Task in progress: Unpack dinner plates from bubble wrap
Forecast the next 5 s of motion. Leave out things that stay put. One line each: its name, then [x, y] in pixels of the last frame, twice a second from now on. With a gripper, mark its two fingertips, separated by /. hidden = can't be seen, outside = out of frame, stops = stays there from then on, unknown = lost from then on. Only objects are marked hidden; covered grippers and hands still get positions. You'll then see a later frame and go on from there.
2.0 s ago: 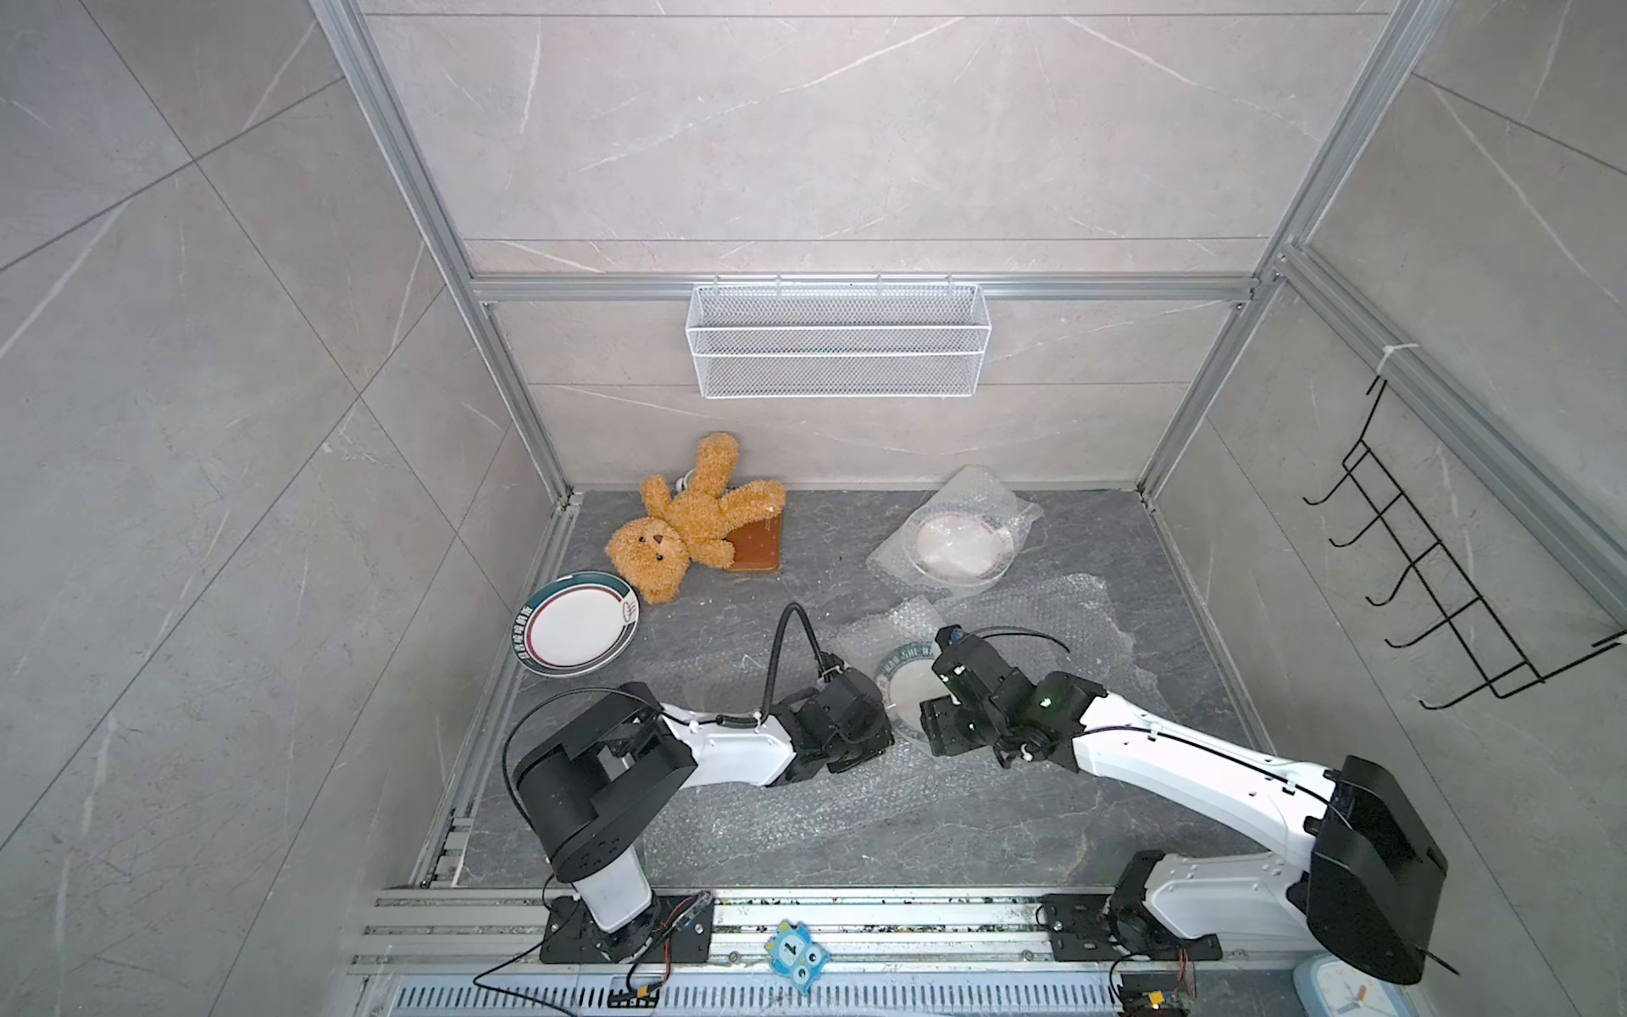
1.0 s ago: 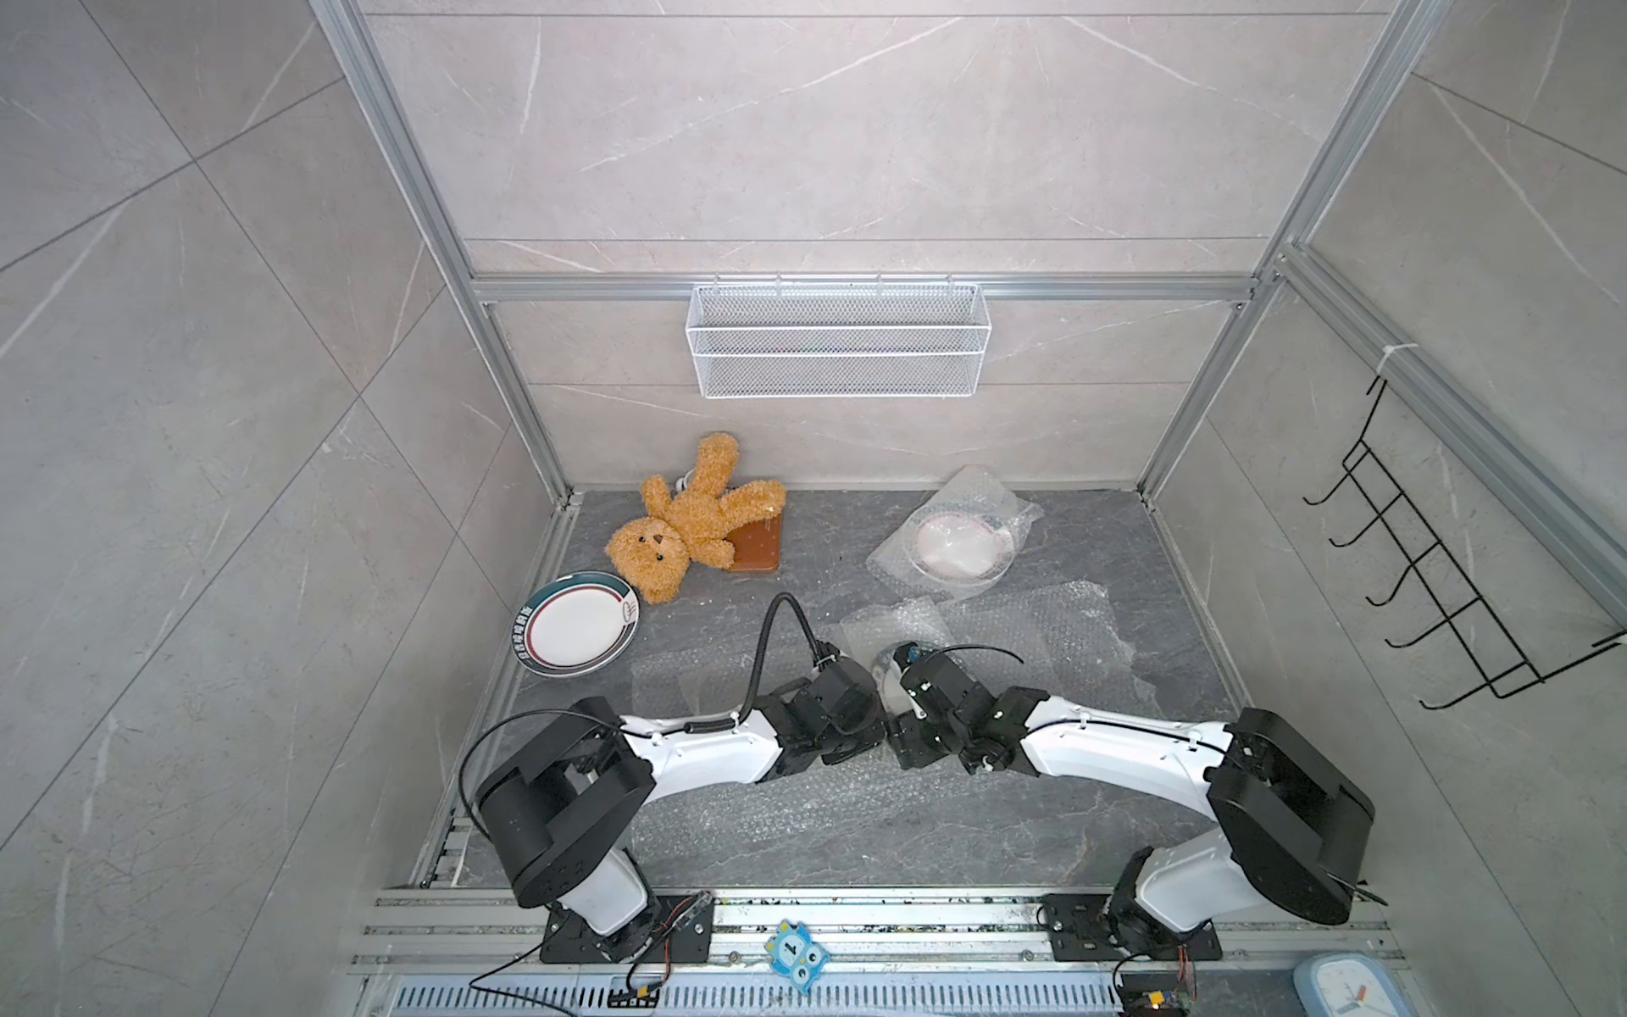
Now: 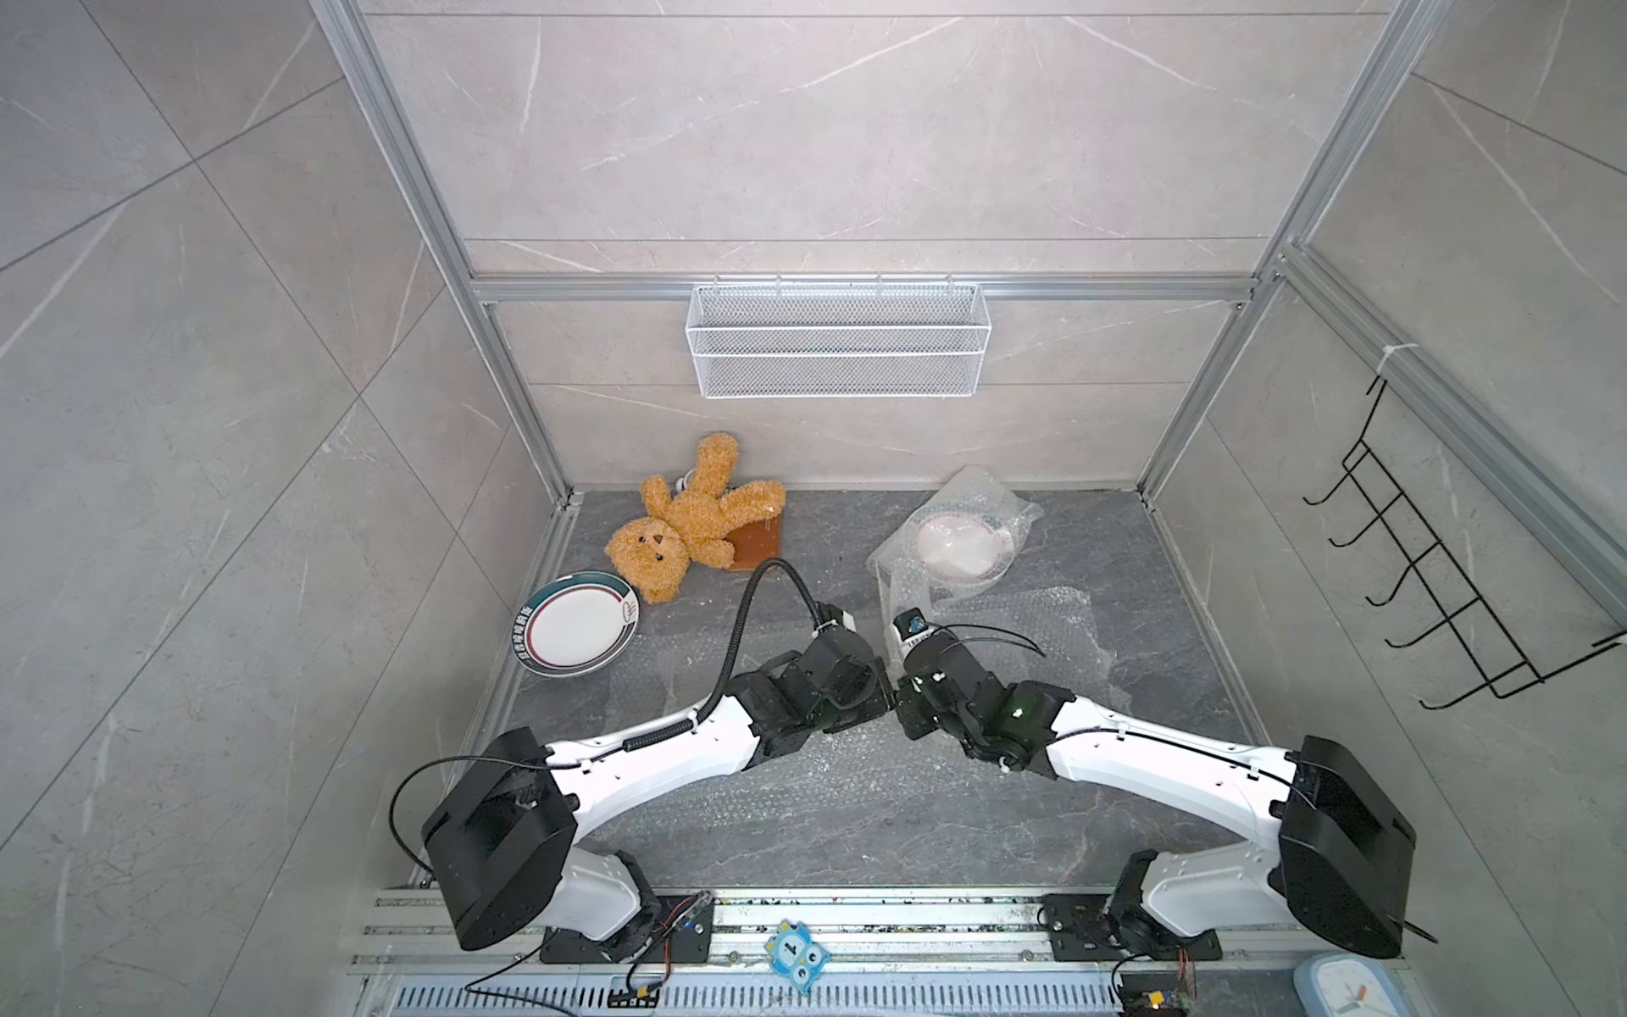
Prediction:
white plate with green lettered rim: hidden hidden hidden hidden hidden hidden hidden hidden hidden [989, 636] [953, 691]
clear bubble wrap sheet: [974, 661] [969, 657] [963, 653] [957, 653] [948, 651] [965, 650] [982, 649] [1003, 636] [1031, 604] [1030, 639] [992, 692]
left gripper: [895, 686]/[892, 702] [895, 682]/[892, 697] [897, 665]/[894, 680] [902, 647]/[899, 663] [877, 641]/[875, 659] [853, 635]/[851, 657] [828, 629]/[828, 655] [810, 628]/[811, 655] [801, 634]/[805, 659] [789, 640]/[796, 661] [780, 643]/[791, 665]
right gripper: [897, 709]/[910, 737] [893, 705]/[908, 735] [893, 705]/[908, 738] [895, 705]/[912, 738] [880, 674]/[905, 725] [910, 669]/[930, 717] [940, 664]/[954, 709] [946, 654]/[956, 692] [914, 636]/[924, 660] [856, 670]/[863, 686] [821, 716]/[828, 734]

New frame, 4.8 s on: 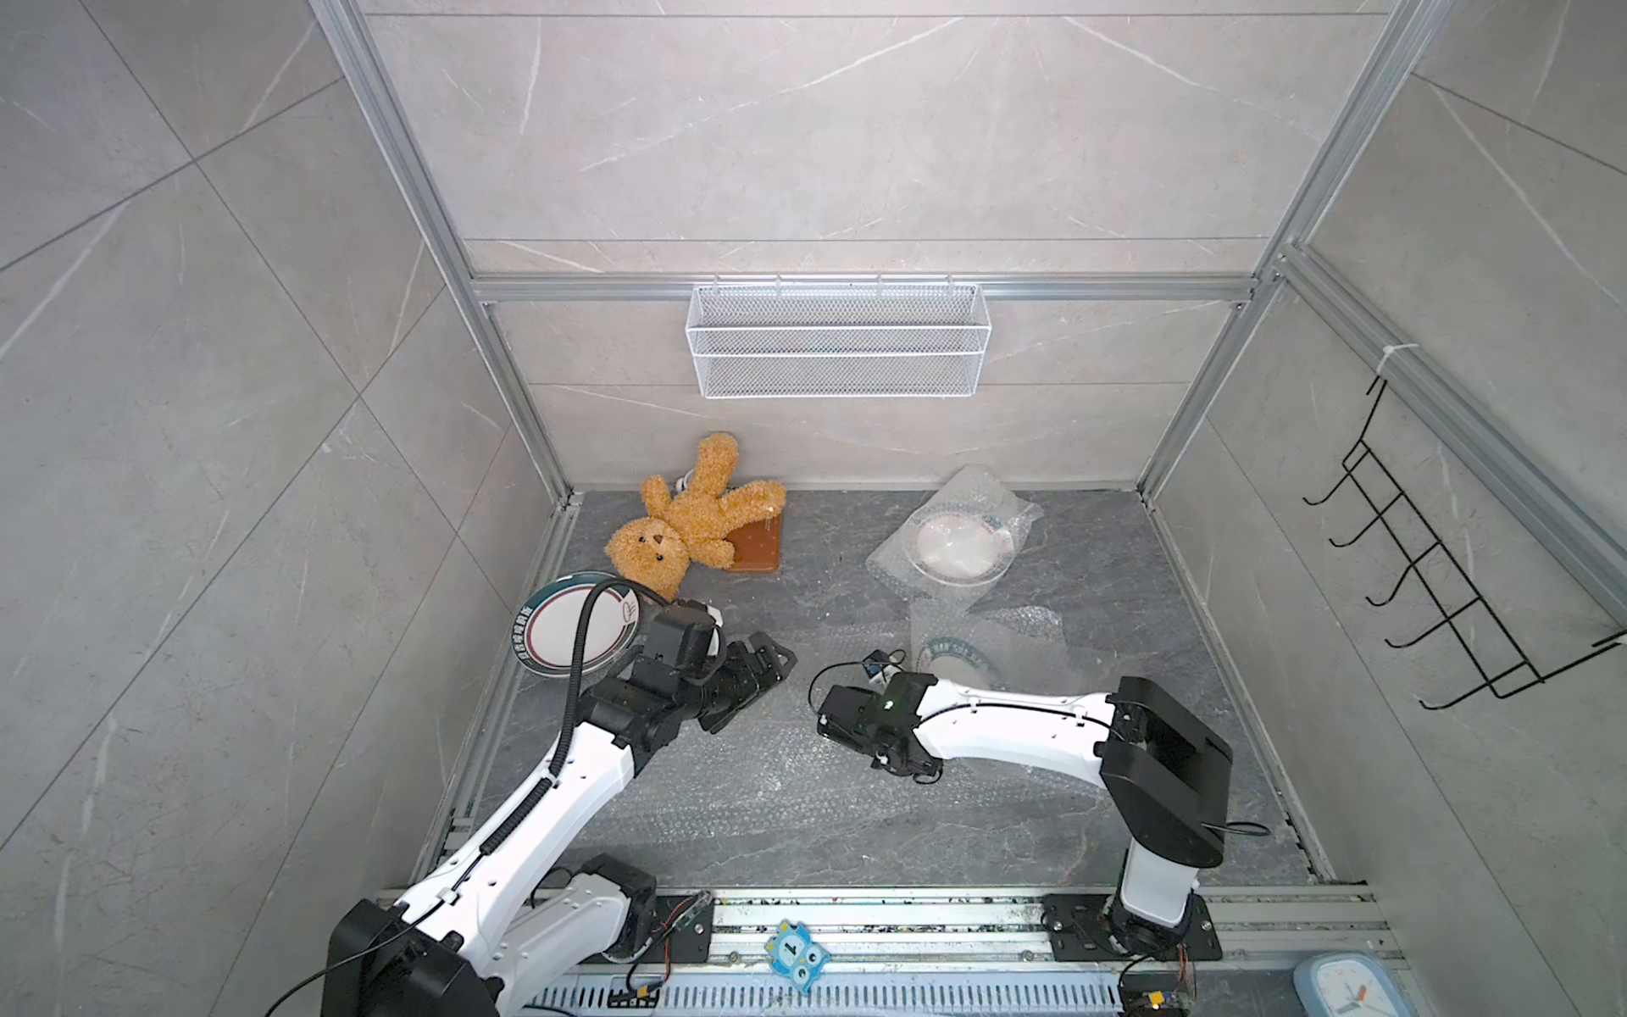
left gripper: [780, 643]/[791, 664] [780, 643]/[791, 666] [844, 677]/[852, 701] [908, 710]/[913, 735] [915, 707]/[919, 732] [875, 686]/[880, 712] [842, 678]/[851, 703] [833, 677]/[844, 703] [837, 679]/[848, 705] [863, 687]/[870, 716] [893, 705]/[896, 734]
right gripper: [819, 714]/[826, 732] [824, 720]/[831, 737] [947, 711]/[964, 736] [1071, 703]/[1097, 735] [1099, 700]/[1124, 733] [1114, 675]/[1139, 712] [1111, 649]/[1143, 701] [1093, 637]/[1121, 694] [1054, 638]/[1075, 687] [1017, 636]/[1039, 680] [1058, 676]/[1087, 733]

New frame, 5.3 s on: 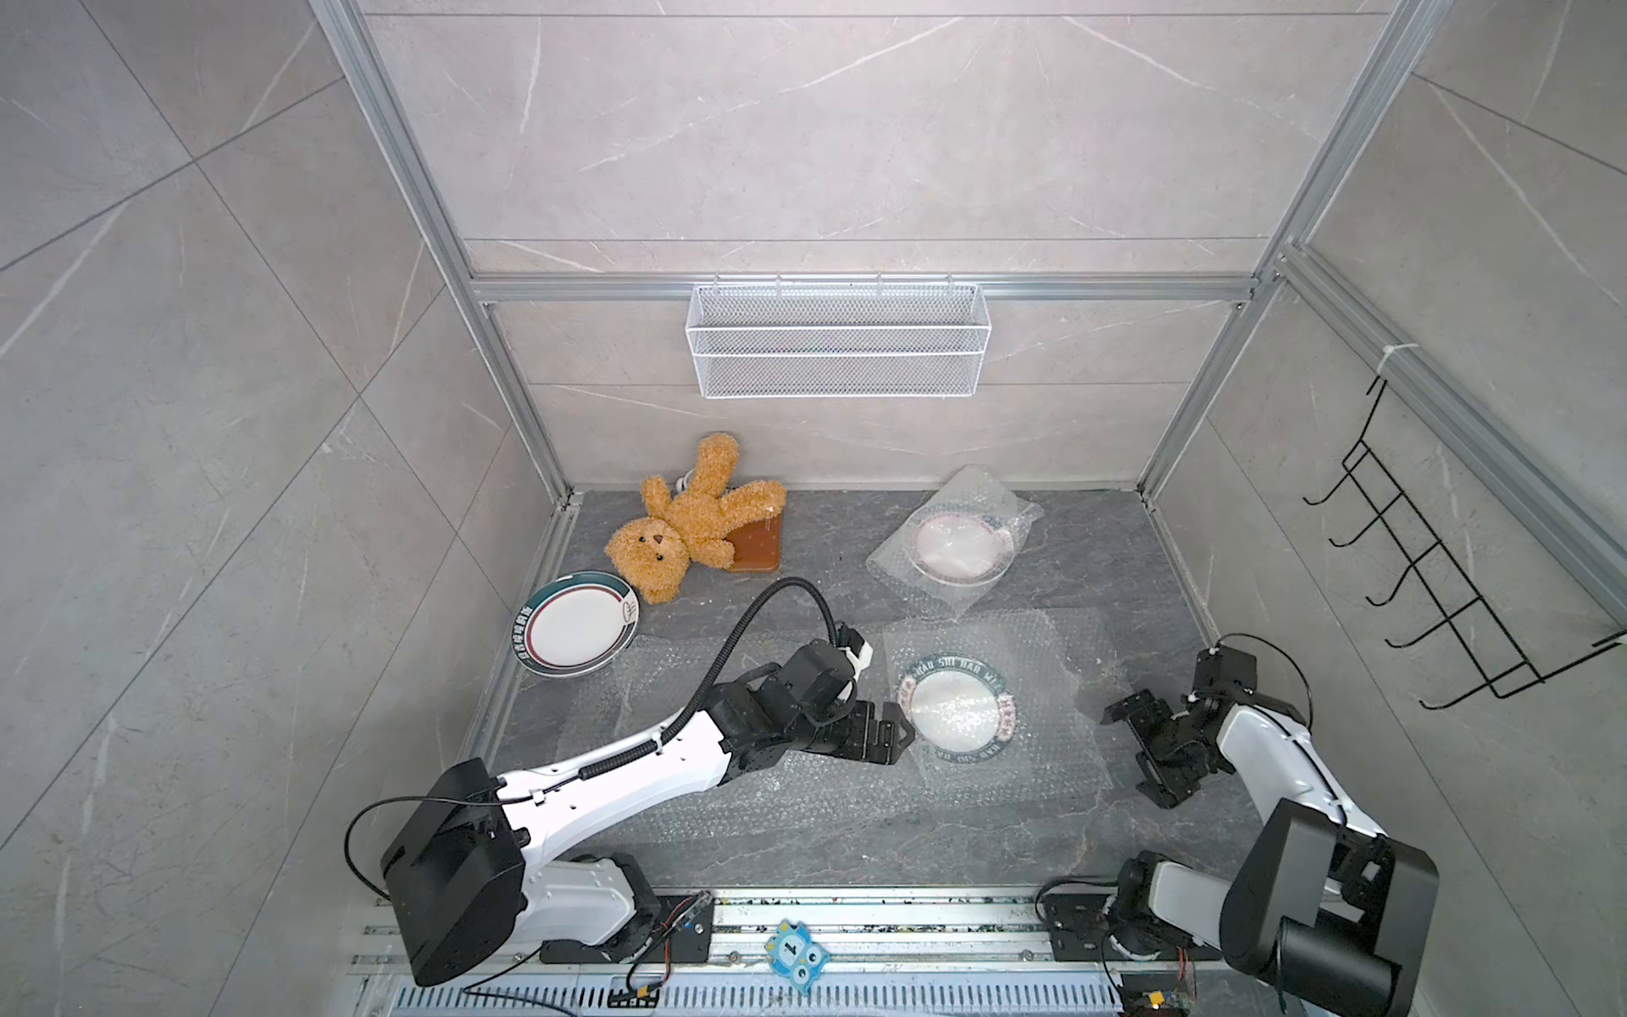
clear bubble wrap sheet: [984, 704] [984, 700] [986, 692] [973, 678] [957, 681] [889, 667] [870, 707] stops
left gripper: [908, 717]/[908, 745] [904, 717]/[904, 745] [899, 713]/[899, 741] [896, 710]/[896, 738] [829, 679]/[836, 705] [762, 660]/[772, 683] [715, 673]/[725, 698] [680, 692]/[694, 721] [755, 673]/[769, 701] [811, 663]/[823, 688] [814, 672]/[827, 696]
right gripper: [1103, 714]/[1139, 783] [1085, 678]/[1099, 733] [1080, 644]/[1082, 692] [1038, 596]/[1045, 640] [973, 585]/[981, 611] [798, 647]/[808, 658] [759, 698]/[777, 713] [896, 674]/[914, 697] [991, 703]/[1014, 729] [1030, 724]/[1053, 747] [1035, 717]/[1053, 738]

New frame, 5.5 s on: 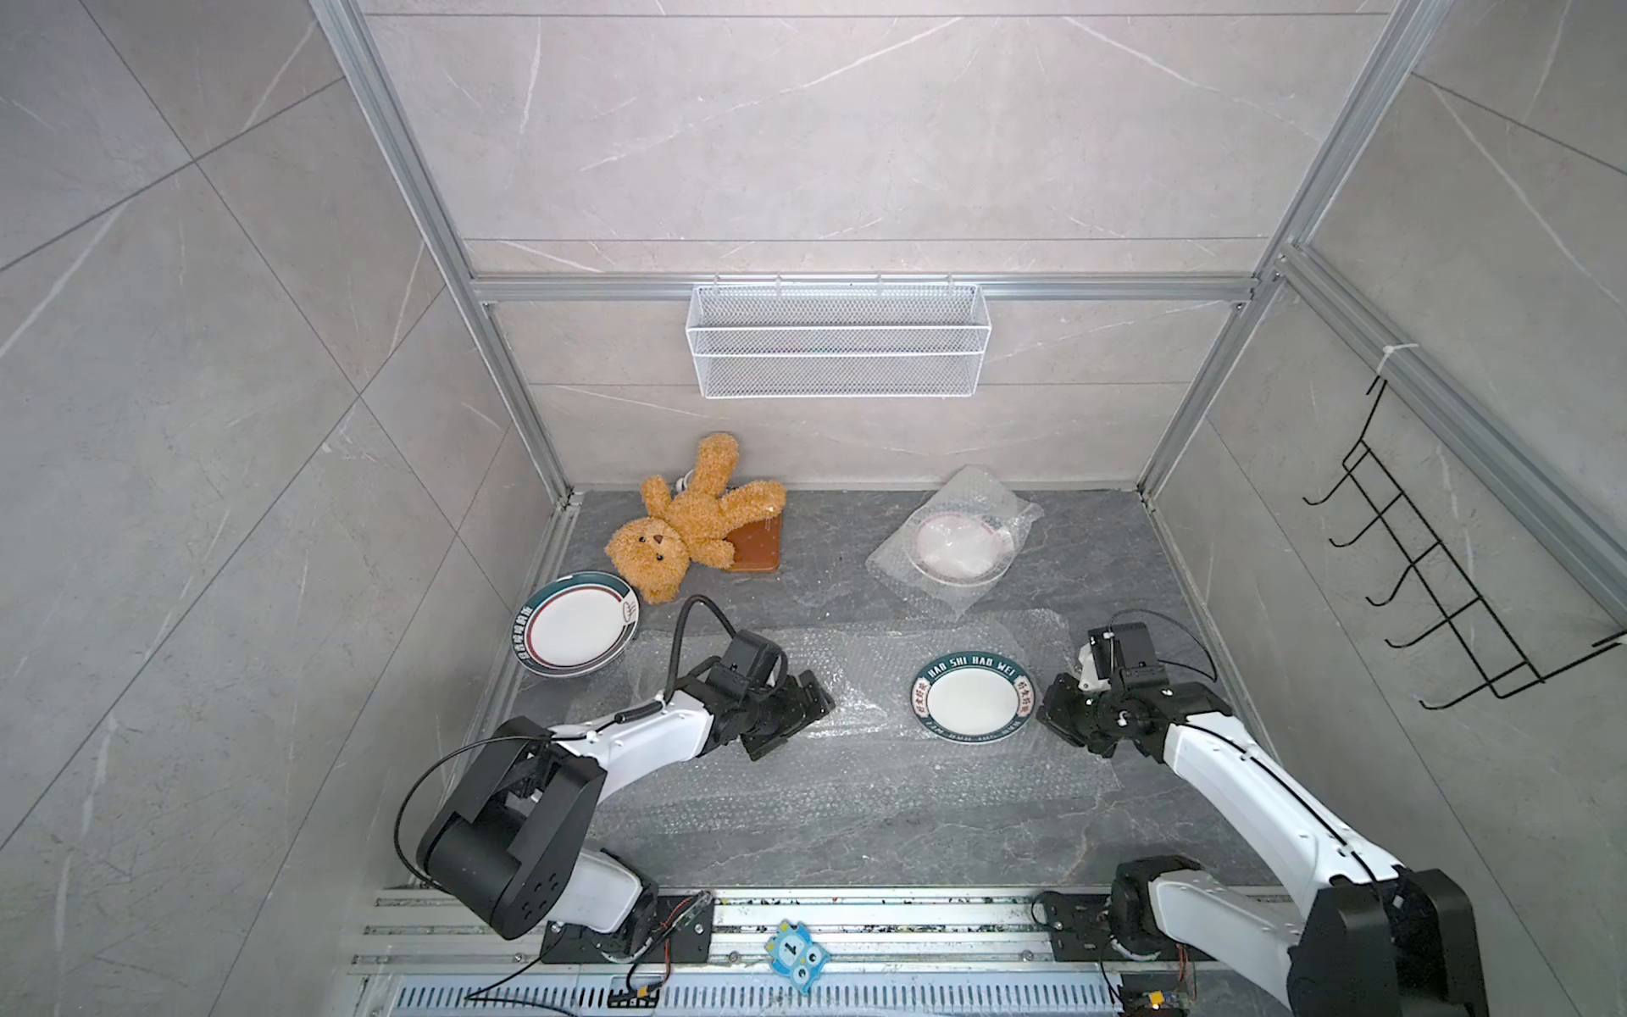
white plate with green lettered rim: [974, 694] [991, 720] [991, 720] [991, 720] [991, 717] [998, 713] stops
left gripper: [819, 681]/[831, 704] [829, 676]/[841, 697] [829, 676]/[841, 697] [834, 676]/[847, 697] [834, 676]/[847, 697] [832, 674]/[845, 696] [829, 671]/[841, 694] [941, 671]/[951, 697] [948, 675]/[954, 697] [961, 669]/[968, 690] [970, 672]/[975, 692]
right gripper: [1040, 709]/[1053, 727] [1058, 735]/[1073, 755] [1032, 659]/[1053, 681] [1014, 651]/[1037, 671] [1017, 646]/[1037, 666] [1037, 636]/[1057, 656] [1053, 633]/[1073, 651] [1035, 669]/[1068, 702] [1020, 695]/[1061, 733] stops

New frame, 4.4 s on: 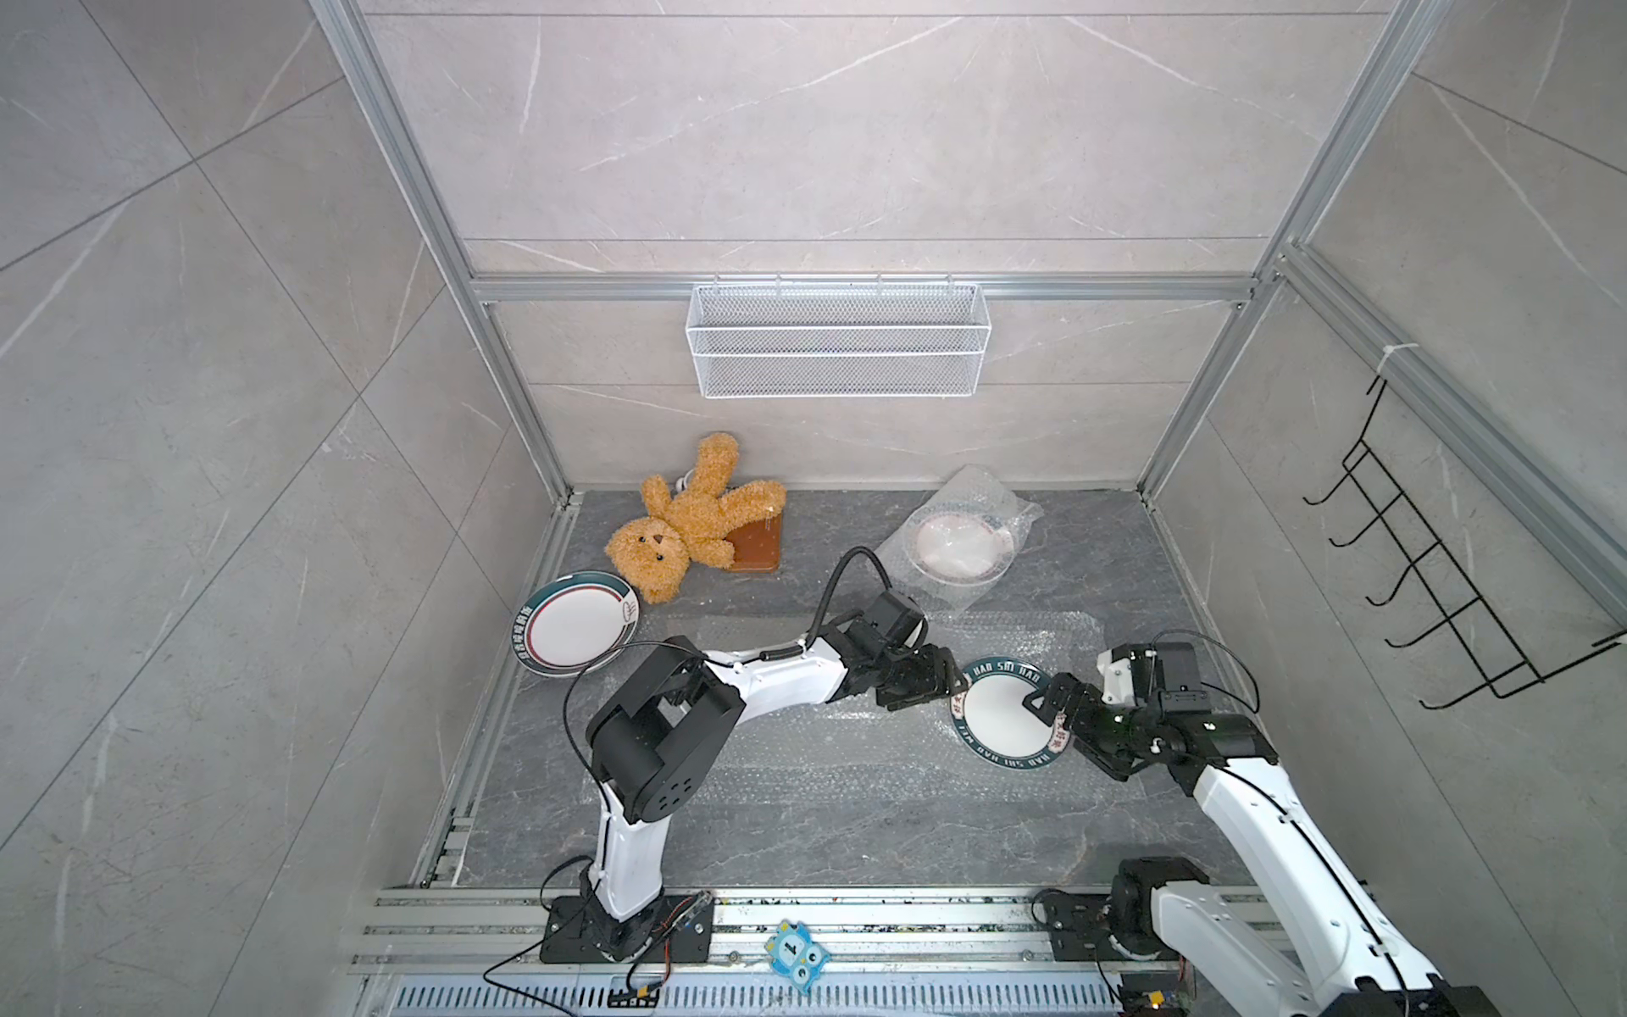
white plate with green lettered rim: [1009, 712] [1009, 712] [1013, 712] [1017, 713] [931, 691] [785, 652] [638, 613] [582, 628] stops
left gripper: [958, 669]/[966, 689] [971, 671]/[976, 692] [966, 677]/[969, 695] [965, 682]/[968, 700] [882, 675]/[885, 691] [742, 659]/[746, 674] [602, 643]/[608, 656] [552, 661]/[562, 671] [545, 654]/[555, 667] [544, 649]/[554, 662] [548, 628]/[546, 665]
right gripper: [1022, 699]/[1065, 735] [1022, 699]/[1065, 735] [1018, 701]/[1062, 737] [1023, 682]/[1062, 721] [1024, 650]/[1058, 692] [1019, 620]/[1050, 662] [1014, 590]/[1042, 633] [1007, 610]/[1030, 653] [1007, 610]/[1027, 653] [980, 635]/[1002, 678] [968, 643]/[993, 686]

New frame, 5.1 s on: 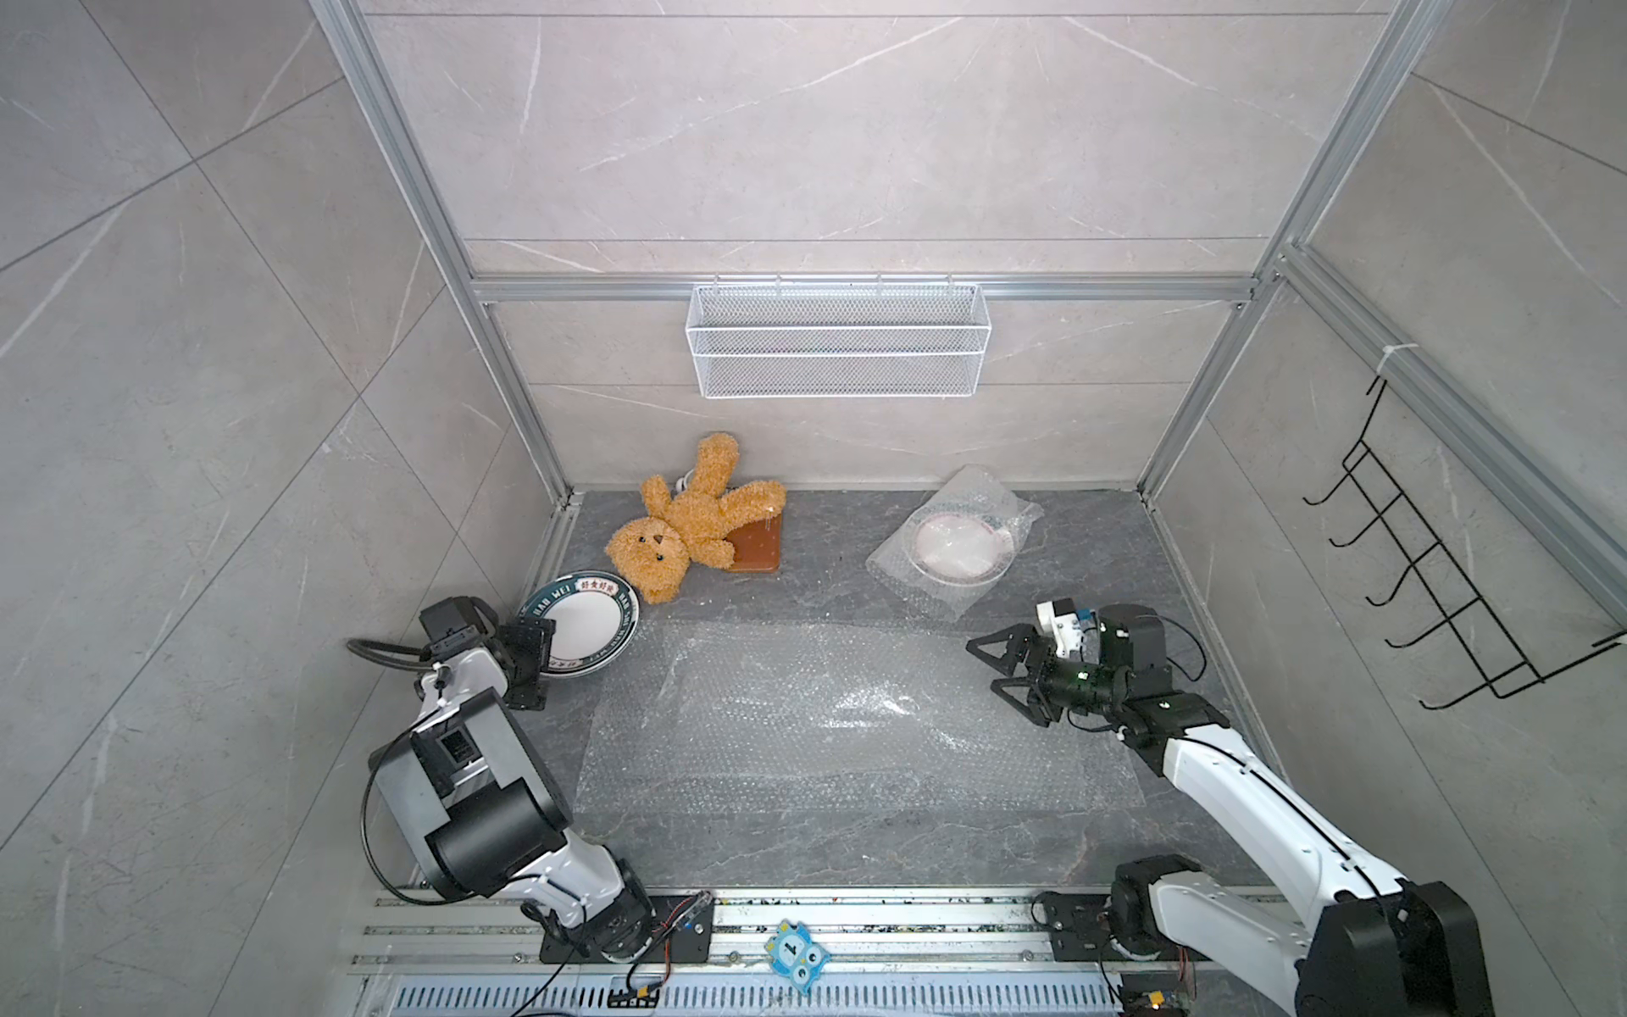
left gripper: [549, 623]/[544, 666] [580, 610]/[564, 659] [798, 633]/[813, 668] [796, 663]/[811, 698] [799, 667]/[817, 703] [819, 658]/[840, 693] [855, 647]/[877, 684] [869, 659]/[892, 697] [869, 659]/[892, 697] [868, 648]/[893, 685] [867, 633]/[895, 669]
right gripper: [966, 643]/[991, 686] [986, 648]/[1032, 692] [1014, 719]/[1067, 763] [1014, 717]/[1063, 767] [1025, 696]/[1070, 746] [1024, 646]/[1061, 695] [1002, 579]/[1029, 622] [981, 565]/[1002, 595] [979, 564]/[999, 585] [994, 556]/[1013, 575] [1009, 554]/[1030, 575]

